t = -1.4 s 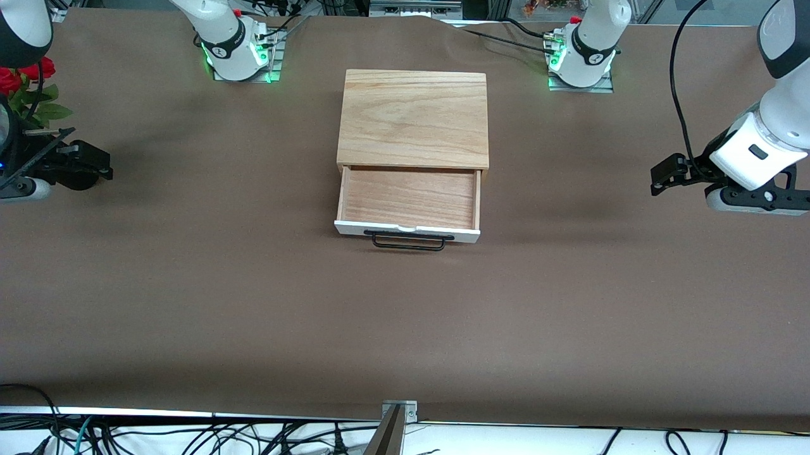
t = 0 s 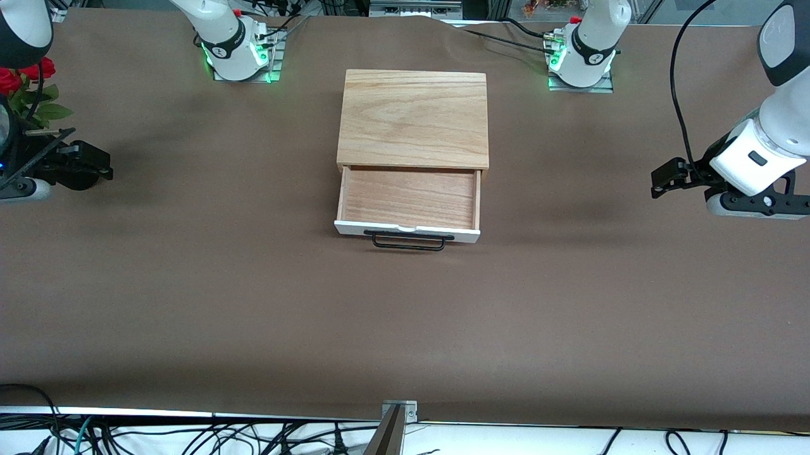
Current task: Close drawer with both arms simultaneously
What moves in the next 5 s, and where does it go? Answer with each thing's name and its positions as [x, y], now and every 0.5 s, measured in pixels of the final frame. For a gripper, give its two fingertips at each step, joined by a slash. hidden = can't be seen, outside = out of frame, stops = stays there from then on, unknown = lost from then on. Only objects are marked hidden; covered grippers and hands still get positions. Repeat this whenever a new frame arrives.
wooden drawer with white front: [409, 198] [409, 198] [409, 198] [409, 198] [409, 198] [409, 198] [409, 198] [409, 198] [409, 197] [409, 189] [411, 171]
robot's left gripper: [654, 193]/[703, 196] [654, 193]/[703, 196] [654, 193]/[703, 196] [651, 194]/[700, 197] [604, 202]/[645, 208] [508, 241]/[542, 249] [457, 267]/[490, 275] [436, 246]/[469, 255] [433, 241]/[465, 251] [434, 229]/[465, 238] [438, 203]/[469, 213]
robot's right gripper: [57, 180]/[109, 176] [57, 180]/[109, 176] [57, 180]/[109, 176] [61, 184]/[112, 179] [127, 204]/[170, 195] [233, 244]/[270, 230] [304, 266]/[337, 251] [335, 260]/[367, 243] [347, 252]/[378, 235] [349, 242]/[379, 225] [360, 219]/[389, 202]

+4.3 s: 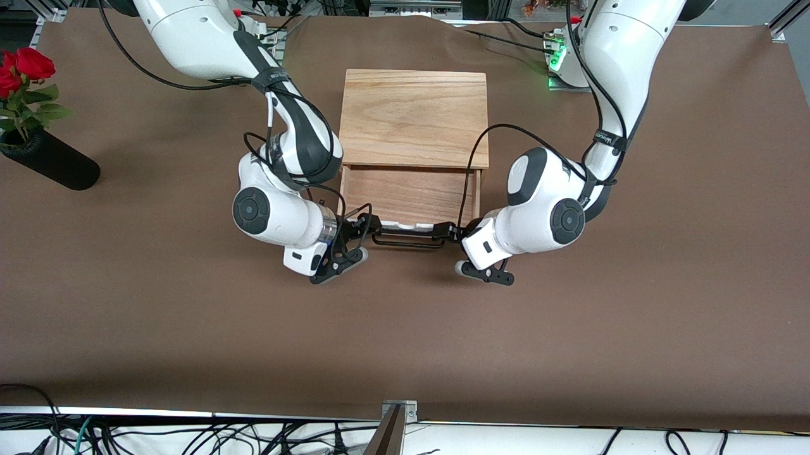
wooden drawer with white front: [409, 196] [410, 178] [411, 160] [413, 152] stops
robot's left gripper: [433, 236]/[464, 245] [436, 214]/[467, 223] [439, 194]/[469, 204] [439, 186]/[469, 196] [441, 175]/[470, 185] [441, 175]/[470, 185] [478, 190]/[510, 199] [555, 218]/[596, 228] [632, 221]/[682, 227] [649, 175]/[703, 180] [654, 168]/[707, 172]
robot's right gripper: [347, 249]/[377, 232] [356, 227]/[386, 211] [358, 210]/[387, 193] [355, 200]/[384, 183] [350, 188]/[379, 172] [349, 188]/[378, 171] [335, 208]/[367, 189] [252, 243]/[289, 230] [174, 251]/[216, 245] [98, 244]/[147, 240] [48, 209]/[103, 207]

